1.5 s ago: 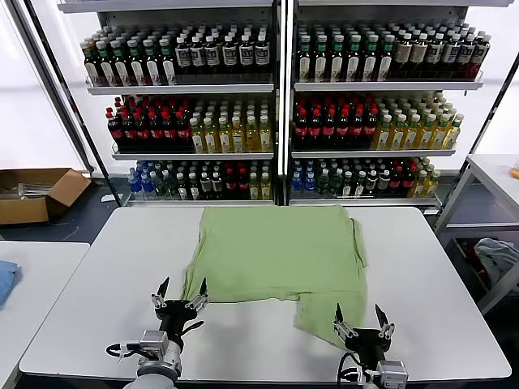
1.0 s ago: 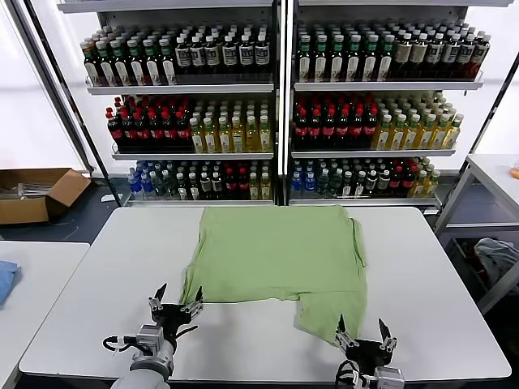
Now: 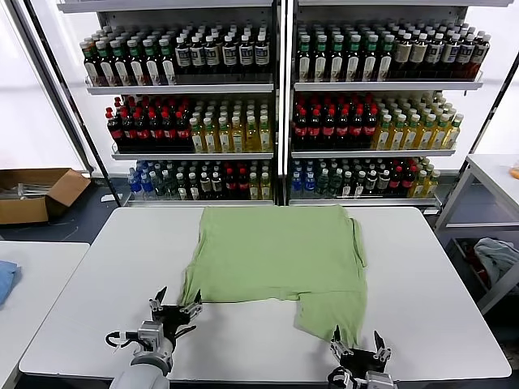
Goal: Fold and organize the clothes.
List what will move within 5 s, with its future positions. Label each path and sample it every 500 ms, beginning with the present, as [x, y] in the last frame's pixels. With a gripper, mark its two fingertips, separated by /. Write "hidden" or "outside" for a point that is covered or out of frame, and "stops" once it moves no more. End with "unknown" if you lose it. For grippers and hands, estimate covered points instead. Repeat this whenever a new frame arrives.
green polo shirt: [281, 263] [280, 264] [279, 264] [279, 263] [280, 256] [280, 243] [278, 240] stops
robot's left gripper: [167, 289]/[199, 291] [171, 293]/[201, 295] [186, 298]/[197, 299] [193, 299]/[194, 299] [190, 268]/[192, 268] [192, 243]/[194, 243] [200, 236]/[202, 236] [202, 235]/[204, 235] [193, 239]/[211, 237] [181, 247]/[211, 244] [180, 248]/[210, 247]
robot's right gripper: [373, 333]/[337, 327] [366, 338]/[335, 332] [355, 335]/[346, 334] [352, 326]/[350, 326] [354, 295]/[351, 295] [349, 256]/[346, 256] [343, 235]/[341, 235] [338, 224]/[335, 224] [345, 221]/[325, 218] [358, 226]/[329, 219] [374, 249]/[342, 244]

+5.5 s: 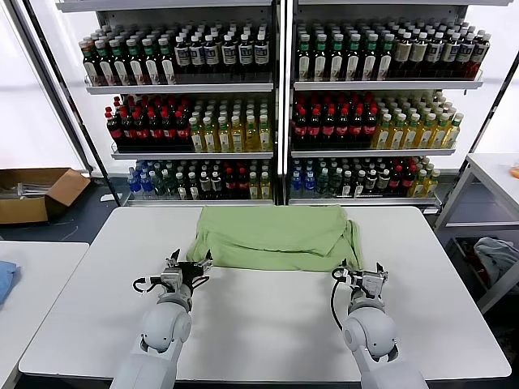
green polo shirt: [277, 238] [277, 238] [277, 240] [277, 243] [276, 258] [275, 286] [272, 297] stops
robot's left gripper: [180, 250]/[209, 250] [179, 254]/[204, 254] [191, 261]/[200, 261] [194, 265]/[196, 265] [182, 276]/[184, 276] [171, 313]/[173, 313] [153, 313]/[166, 314] [138, 264]/[175, 262] [155, 231]/[189, 229] [177, 230]/[206, 232] [181, 239]/[208, 242]
robot's right gripper: [377, 265]/[346, 260] [372, 268]/[344, 263] [363, 271]/[352, 269] [355, 275]/[352, 275] [361, 292]/[359, 292] [369, 335]/[366, 334] [387, 342]/[362, 338] [391, 273]/[354, 275] [363, 223]/[335, 234] [362, 207]/[336, 215] [344, 215]/[320, 221]

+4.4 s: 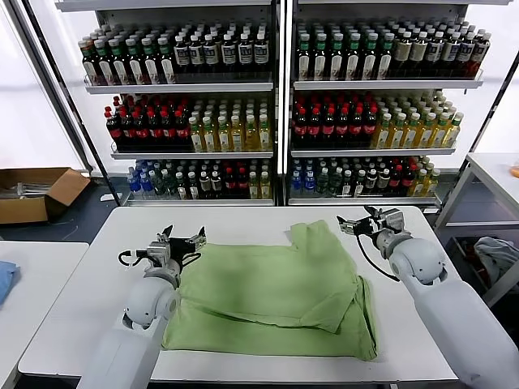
green polo shirt: [272, 297] [272, 297] [272, 297] [272, 297] [272, 296] [272, 296] [271, 294] [270, 299] [270, 308] [269, 313] [269, 314]
robot's left gripper: [175, 228]/[204, 229] [181, 239]/[209, 242] [178, 241]/[205, 244] [185, 248]/[203, 250] [198, 253]/[200, 254] [201, 243]/[202, 243] [192, 237]/[194, 237] [183, 246]/[185, 247] [184, 265]/[185, 265] [183, 282]/[184, 282] [183, 288]/[185, 288]
robot's right gripper: [364, 208]/[338, 216] [348, 213]/[323, 219] [333, 223]/[309, 228] [327, 230]/[309, 234] [324, 236]/[320, 237] [324, 226]/[322, 226] [326, 216]/[324, 216] [332, 230]/[330, 231] [346, 256]/[344, 256] [349, 282]/[346, 282] [346, 299]/[344, 300]

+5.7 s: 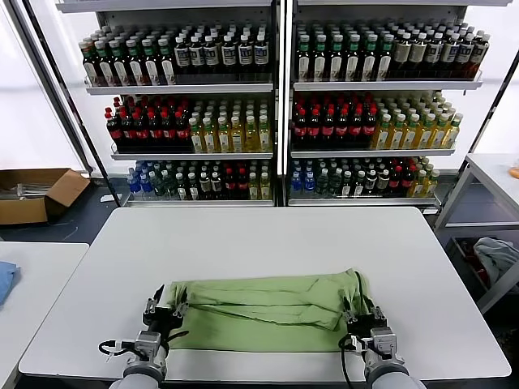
green polo shirt: [269, 314] [269, 314] [269, 314] [267, 314] [262, 314] [183, 306] [152, 301] [177, 303] [183, 304] [190, 304] [194, 304]
robot's left gripper: [162, 287]/[184, 289] [152, 288]/[186, 287] [155, 296]/[188, 291] [164, 304]/[185, 300] [168, 302]/[170, 301] [82, 274]/[85, 274] [75, 259]/[78, 259] [161, 271]/[163, 271] [204, 275]/[206, 275] [223, 283]/[225, 284] [241, 289]/[260, 292]
robot's right gripper: [366, 296]/[345, 298] [382, 281]/[347, 283] [385, 279]/[348, 280] [386, 278]/[349, 279] [386, 275]/[349, 276] [387, 272]/[350, 273] [390, 274]/[353, 274] [397, 282]/[359, 281] [396, 289]/[359, 287] [390, 292]/[354, 292] [385, 291]/[349, 291]

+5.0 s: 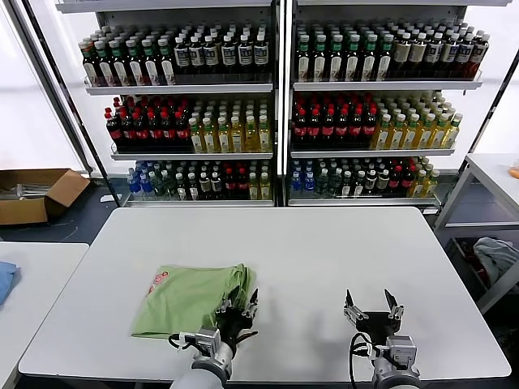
green polo shirt: [194, 304] [194, 304] [194, 304] [194, 304] [194, 304] [196, 304] [173, 300] [88, 279] [111, 280] [172, 286] [213, 287]
robot's left gripper: [240, 288]/[258, 291] [236, 268]/[268, 269] [152, 266]/[185, 263] [142, 277]/[173, 274] [146, 292]/[175, 288] [156, 294]/[170, 292] [136, 286]/[138, 285] [32, 247]/[35, 247] [118, 251]/[120, 251] [213, 267]/[216, 268] [256, 260]/[269, 261]
robot's right gripper: [385, 291]/[348, 291] [381, 290]/[346, 290] [368, 281]/[333, 282] [366, 277]/[331, 279] [365, 278]/[330, 281] [365, 278]/[331, 280] [369, 276]/[334, 278] [366, 275]/[331, 278] [377, 282]/[341, 283] [383, 289]/[347, 289] [374, 291]/[339, 291]

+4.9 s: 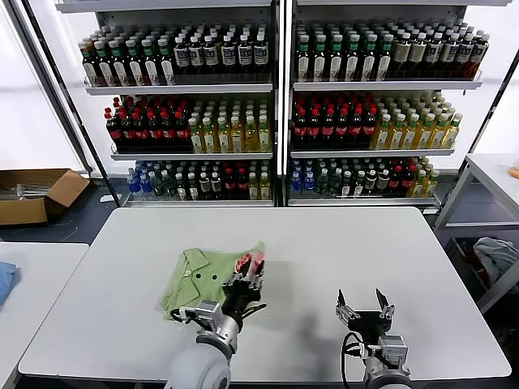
green polo shirt: [212, 286] [222, 291] [223, 291] [224, 290] [237, 290] [259, 290] [280, 290] stops
robot's left gripper: [252, 261]/[263, 262] [231, 256]/[261, 256] [178, 257]/[212, 254] [164, 259]/[198, 255] [160, 262]/[194, 257] [159, 266]/[194, 260] [167, 268]/[202, 263] [175, 273]/[209, 267] [179, 276]/[213, 271] stops
robot's right gripper: [376, 291]/[340, 291] [343, 289]/[312, 288] [299, 285]/[270, 283] [279, 294]/[258, 294] [273, 298]/[269, 298] [291, 292]/[289, 293] [338, 286]/[330, 287] [336, 291]/[310, 294] [330, 303]/[299, 304] [333, 312]/[301, 313] [332, 278]/[300, 281]

